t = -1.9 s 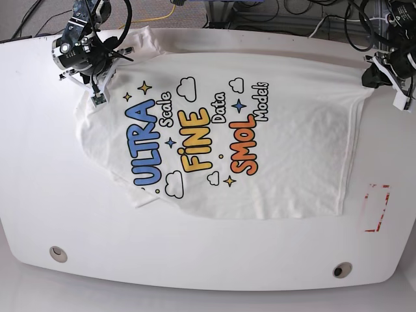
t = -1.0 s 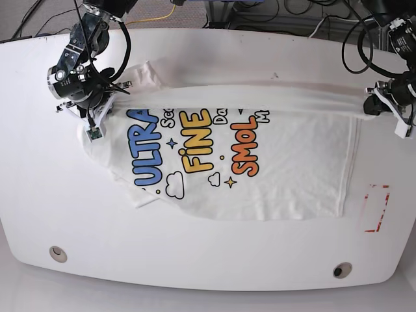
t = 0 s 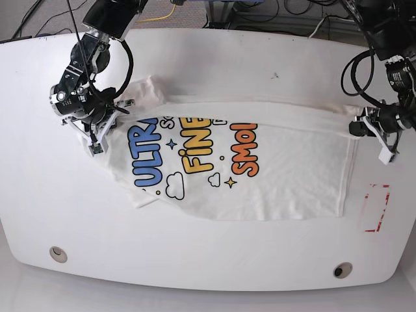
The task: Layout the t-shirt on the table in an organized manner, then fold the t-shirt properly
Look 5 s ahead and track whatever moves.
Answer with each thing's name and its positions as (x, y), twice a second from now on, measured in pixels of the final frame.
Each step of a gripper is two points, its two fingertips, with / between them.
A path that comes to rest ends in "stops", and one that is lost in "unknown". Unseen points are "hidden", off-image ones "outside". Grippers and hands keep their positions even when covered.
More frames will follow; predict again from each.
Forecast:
robot's left gripper: (353, 136)/(353, 136) (358, 142)/(350, 142) (366, 150)/(349, 150) (381, 168)/(364, 169) (387, 172)/(369, 171) (385, 167)/(367, 166) (385, 165)/(367, 164) (384, 161)/(366, 160) stops
robot's right gripper: (113, 127)/(111, 127) (117, 131)/(113, 131) (124, 140)/(87, 148) (118, 160)/(79, 167) (115, 113)/(79, 112) (133, 109)/(101, 105) (133, 109)/(108, 101) (133, 103)/(125, 100) (122, 103)/(121, 103) (130, 132)/(130, 132) (144, 163)/(141, 162)

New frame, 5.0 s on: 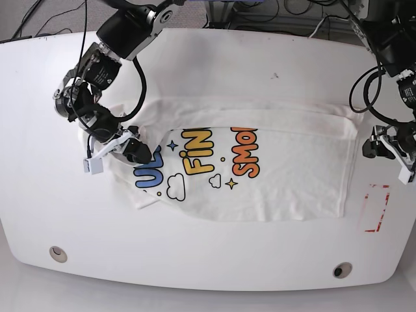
robot's left gripper: (383, 160)/(366, 159) (383, 161)/(366, 159) (388, 173)/(369, 169) (384, 163)/(365, 157) (381, 163)/(360, 153) (382, 159)/(361, 149) (390, 157)/(369, 148) (387, 131)/(367, 121) (382, 118)/(363, 112) (368, 126)/(351, 120) (360, 128)/(343, 122)
robot's right gripper: (147, 164)/(142, 163) (158, 181)/(131, 178) (144, 174)/(116, 175) (124, 152)/(94, 154) (107, 129)/(75, 135) (110, 116)/(79, 125) (105, 124)/(85, 126) (104, 126)/(84, 128) (105, 125)/(85, 128) (108, 126)/(88, 128) (109, 127)/(89, 130)

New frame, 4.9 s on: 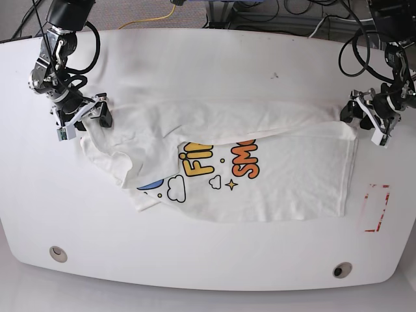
white printed t-shirt: (226, 157) (227, 157) (227, 142) (228, 120) (228, 100) (228, 95) stops
robot's left gripper: (361, 128)/(344, 123) (351, 125)/(349, 124) (347, 112)/(346, 111) (364, 84)/(363, 84) (364, 80)/(363, 80) (368, 75)/(359, 69) (374, 79)/(357, 68) (389, 104)/(370, 93) (398, 133)/(379, 122) (399, 137)/(380, 127) (399, 138)/(380, 128)
robot's right gripper: (109, 127)/(89, 129) (102, 126)/(98, 127) (101, 120)/(99, 120) (92, 83)/(89, 83) (90, 62)/(87, 62) (96, 59)/(79, 62) (83, 66)/(48, 71) (69, 93)/(33, 100) (94, 139)/(59, 150) (129, 149)/(98, 160) (147, 144)/(118, 156)

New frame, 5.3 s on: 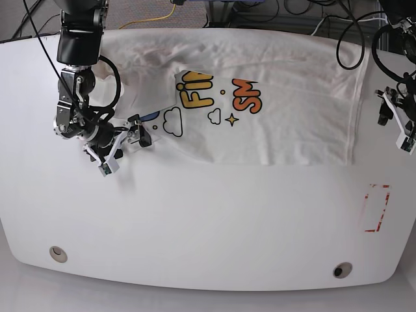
white printed t-shirt: (228, 94) (228, 94) (227, 95) (221, 99) (214, 104) (209, 110) stops
robot's left gripper: (399, 138)/(380, 128) (399, 138)/(380, 128) (399, 138)/(380, 128) (399, 138)/(380, 128) (396, 137)/(377, 127) (392, 137)/(372, 126) (392, 136)/(373, 126) (389, 159)/(369, 150) (383, 175)/(363, 170) stops
robot's right gripper: (148, 146)/(124, 155) (144, 147)/(140, 148) (140, 152)/(138, 152) (127, 182)/(126, 183) (106, 205)/(105, 206) (119, 198)/(93, 211) (109, 194)/(74, 211) (110, 175)/(78, 187) (125, 201)/(97, 207) (128, 194)/(102, 194) (130, 191)/(104, 191)

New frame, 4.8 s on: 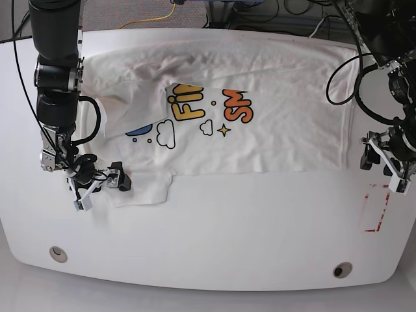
white printed t-shirt: (208, 111) (208, 111) (208, 111) (208, 111) (208, 111) (208, 111) (208, 111) (208, 111) (210, 115) (213, 120) (218, 118)
robot's left gripper: (383, 176)/(363, 171) (383, 176)/(363, 171) (381, 175)/(362, 172) (372, 166)/(356, 168) (357, 166)/(336, 168) (348, 168)/(327, 170) (337, 168)/(320, 169) (325, 167)/(319, 167) (323, 166)/(321, 167) (333, 179)/(332, 179) (342, 172)/(341, 172)
robot's right gripper: (128, 192)/(102, 192) (137, 192)/(112, 192) (136, 192)/(126, 193) (131, 192)/(128, 193) (131, 192)/(128, 193) (131, 193)/(129, 193) (131, 192)/(128, 193) (131, 193)/(128, 193) (129, 201)/(129, 201) (125, 216)/(124, 216) (109, 203)/(109, 203)

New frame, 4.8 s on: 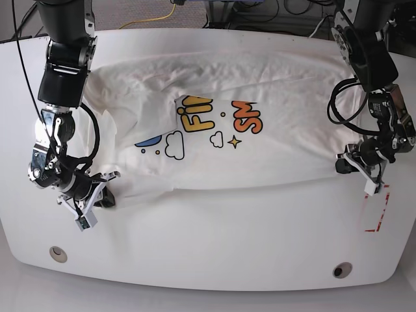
white printed t-shirt: (216, 123) (222, 111) (228, 100) (229, 96) (228, 95) (228, 95) (228, 95) (228, 95) (228, 95) (222, 102) (213, 110)
robot's left gripper: (340, 175)/(340, 175) (343, 162)/(342, 162) (345, 139)/(344, 138) (351, 124)/(347, 123) (372, 122)/(353, 116) (381, 142)/(362, 132) (372, 121)/(362, 116) (368, 93)/(366, 92) (356, 82)/(354, 81) (337, 107)/(335, 106) (323, 119)/(321, 118)
robot's right gripper: (112, 207)/(112, 207) (104, 187)/(104, 187) (112, 156)/(112, 157) (114, 144)/(114, 144) (131, 123)/(97, 142) (121, 137)/(85, 154) (140, 149)/(110, 163) (140, 138)/(138, 139) (140, 124)/(138, 124) (119, 127)/(117, 127) (108, 135)/(106, 136)

